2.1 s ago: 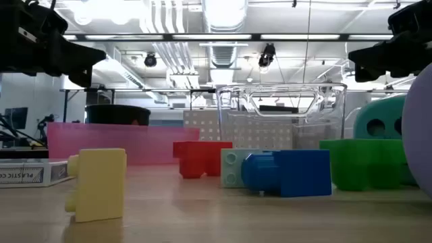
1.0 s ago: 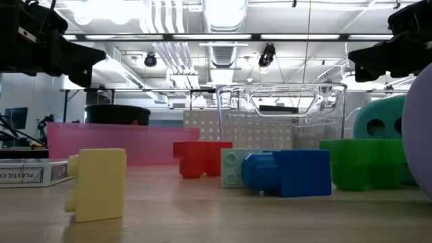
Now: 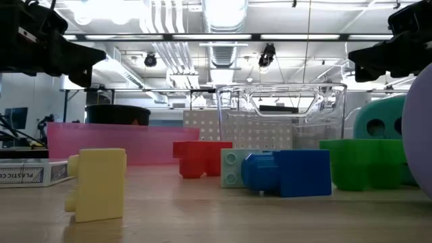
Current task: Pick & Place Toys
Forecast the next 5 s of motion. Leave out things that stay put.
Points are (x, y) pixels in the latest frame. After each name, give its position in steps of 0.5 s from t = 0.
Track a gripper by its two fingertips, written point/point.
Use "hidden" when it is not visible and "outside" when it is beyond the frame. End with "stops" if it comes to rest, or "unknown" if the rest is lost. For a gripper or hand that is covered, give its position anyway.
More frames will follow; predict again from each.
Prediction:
robot's left gripper: (104, 56)/(104, 56) (104, 56)/(104, 56) (104, 56)/(104, 56) (104, 56)/(104, 56) (104, 56)/(104, 56) (104, 56)/(104, 56) (102, 55)/(102, 54) (104, 56)/(104, 56) (103, 29)/(103, 29) (109, 34)/(106, 30) (111, 38)/(104, 28)
robot's right gripper: (350, 57)/(350, 57) (350, 57)/(350, 57) (350, 57)/(350, 57) (350, 57)/(350, 57) (350, 57)/(350, 57) (350, 57)/(350, 57) (350, 58)/(350, 58) (350, 55)/(350, 55) (350, 35)/(350, 35) (345, 43)/(345, 43) (335, 56)/(335, 56)

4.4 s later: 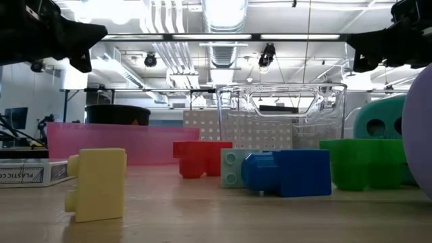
robot's left gripper: (107, 32)/(105, 30) (111, 38)/(104, 28) (112, 43)/(105, 33) (112, 48)/(105, 38) (112, 63)/(106, 55) (112, 63)/(106, 55) (113, 63)/(107, 55) (113, 47)/(106, 37) (117, 37)/(108, 24) (143, 55)/(134, 44) (137, 102)/(120, 95)
robot's right gripper: (347, 42)/(347, 42) (337, 52)/(337, 52) (328, 54)/(328, 54) (327, 54)/(327, 54) (317, 64)/(317, 64) (316, 79)/(316, 79) (314, 83)/(314, 83) (312, 89)/(312, 89) (311, 93)/(311, 93) (309, 92)/(309, 92) (312, 99)/(312, 99)

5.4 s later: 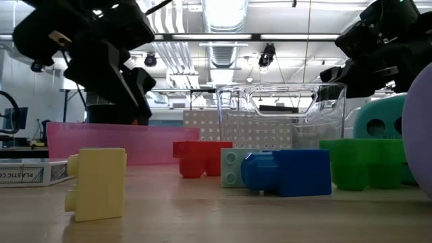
small yellow toy block: (112, 165) (112, 165) (113, 165) (114, 164) (118, 158) (126, 143) (135, 128) hidden hidden hidden hidden
playing card box: (34, 173) (34, 173) (32, 173) (27, 172) stops
robot's left gripper: (148, 119)/(134, 112) (138, 133)/(109, 127) (126, 164)/(84, 168) (120, 169)/(91, 174) (127, 159)/(108, 162) (151, 109)/(137, 111) (149, 94)/(146, 94) (129, 135)/(129, 137) (119, 145)/(119, 147) stops
robot's right gripper: (313, 99)/(313, 99) (313, 103)/(313, 103) (303, 112)/(303, 112) (304, 116)/(304, 116) (306, 114)/(306, 114) (306, 113)/(306, 113) (309, 118)/(309, 118) (303, 109)/(303, 109) (300, 105)/(300, 105) (304, 109)/(304, 109) (303, 109)/(303, 109)

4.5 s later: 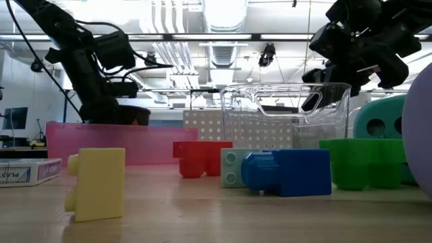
robot's left gripper: (119, 145)/(120, 147) (119, 145)/(119, 147) (119, 146)/(119, 147) (119, 146)/(119, 147) (130, 135)/(131, 137) (156, 105)/(158, 103) (162, 100)/(164, 96) stops
robot's right gripper: (304, 109)/(304, 109) (303, 109)/(303, 109) (303, 109)/(303, 109) (303, 109)/(303, 109) (303, 108)/(303, 108) (308, 105)/(308, 105) (306, 90)/(306, 90) (309, 81)/(309, 81) (332, 79)/(332, 79) (357, 84)/(357, 84) (356, 85)/(356, 86)

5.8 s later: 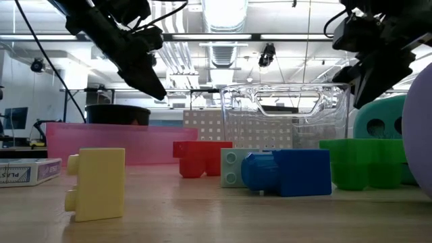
robot's right gripper: (358, 107)/(358, 107) (348, 104)/(346, 106) (363, 105)/(352, 112) (379, 110)/(364, 118) (424, 86)/(404, 97) outside outside outside outside outside outside

